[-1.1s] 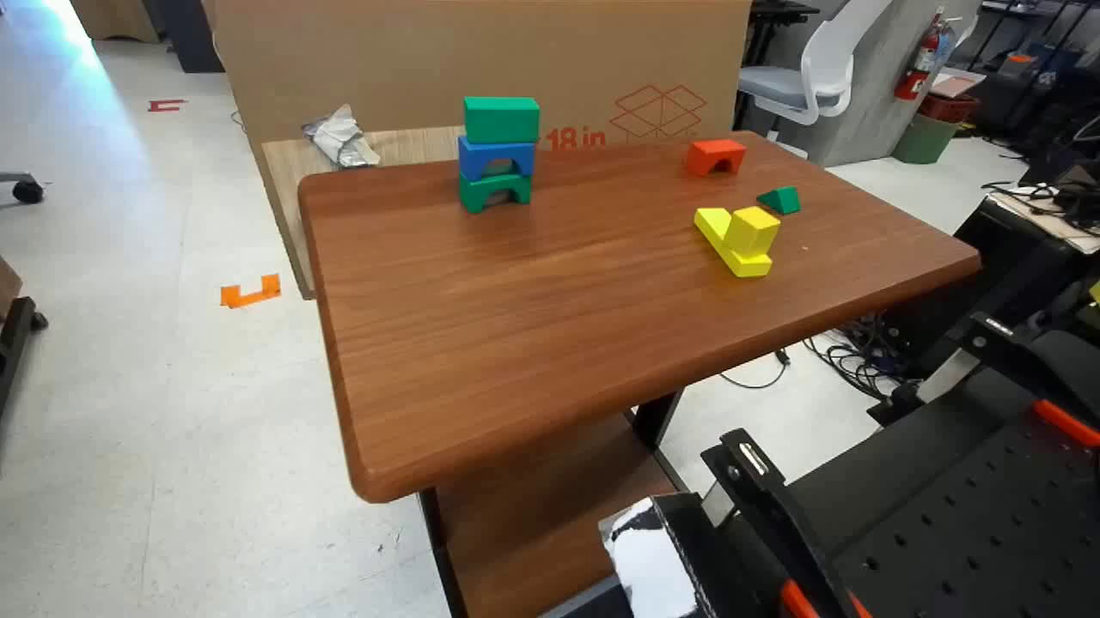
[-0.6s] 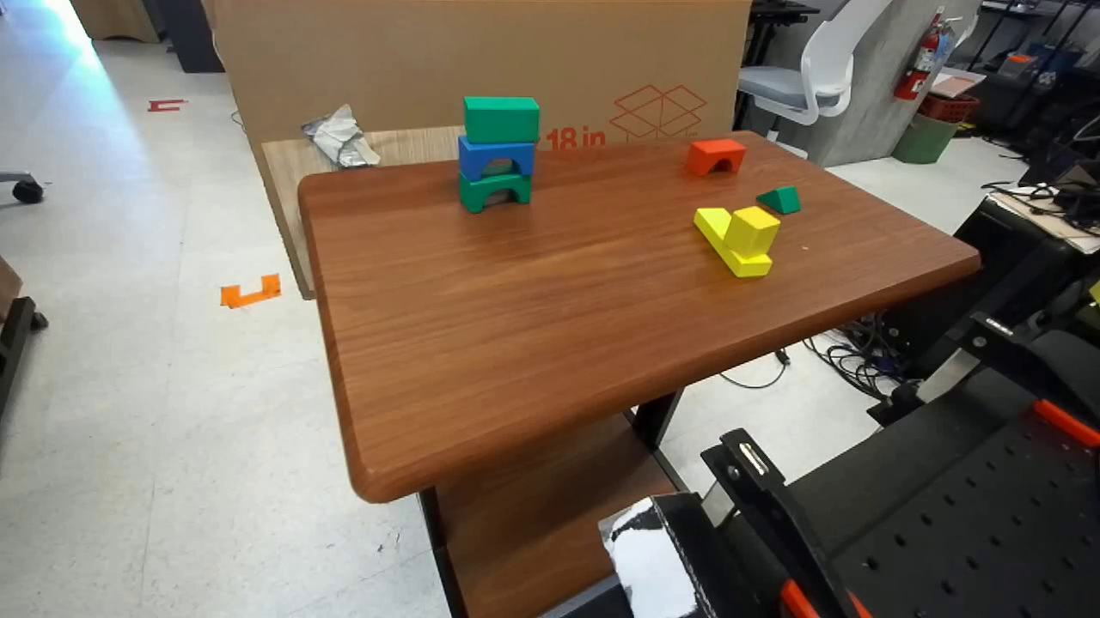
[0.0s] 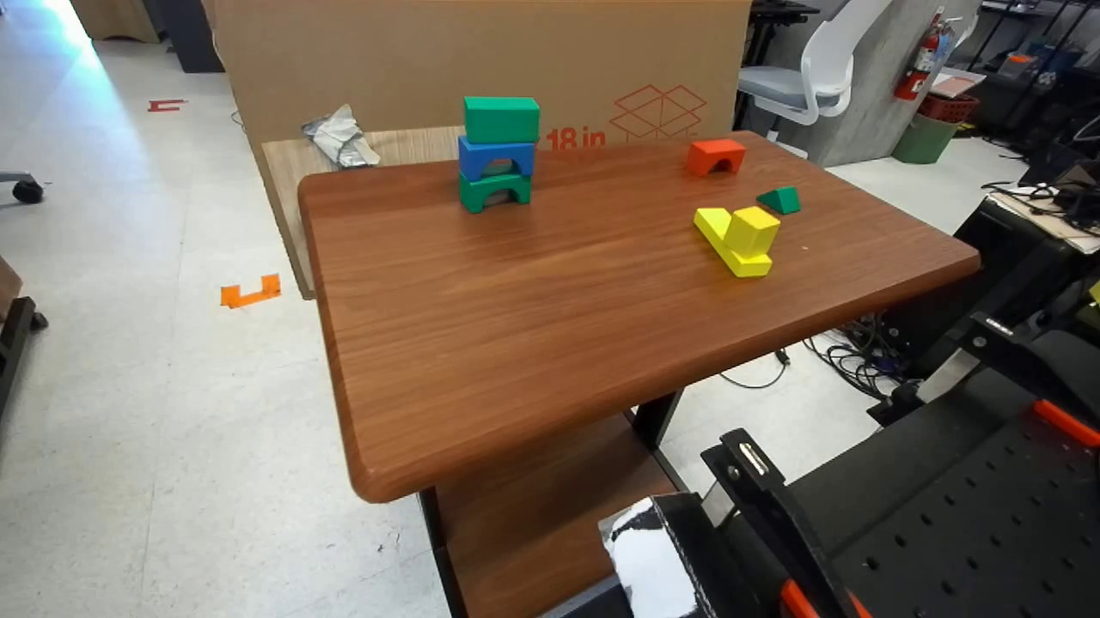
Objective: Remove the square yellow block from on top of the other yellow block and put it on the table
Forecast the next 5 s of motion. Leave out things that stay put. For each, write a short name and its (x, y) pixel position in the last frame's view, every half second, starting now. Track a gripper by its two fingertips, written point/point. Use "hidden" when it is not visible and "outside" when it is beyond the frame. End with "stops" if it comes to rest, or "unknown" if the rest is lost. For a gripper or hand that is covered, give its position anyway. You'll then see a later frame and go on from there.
yellow cube block: (751, 232) (751, 232) (751, 232) (751, 232) (751, 232) (751, 232) (737, 230) (702, 225) (668, 221) (651, 231) (640, 247)
black robot gripper: outside outside outside (832, 109)/(925, 100) (753, 168)/(838, 157) (715, 208)/(793, 196) (692, 226)/(759, 214) (666, 225)/(719, 213) (640, 224)/(679, 212) (621, 232)/(667, 219) (606, 244)/(665, 229)

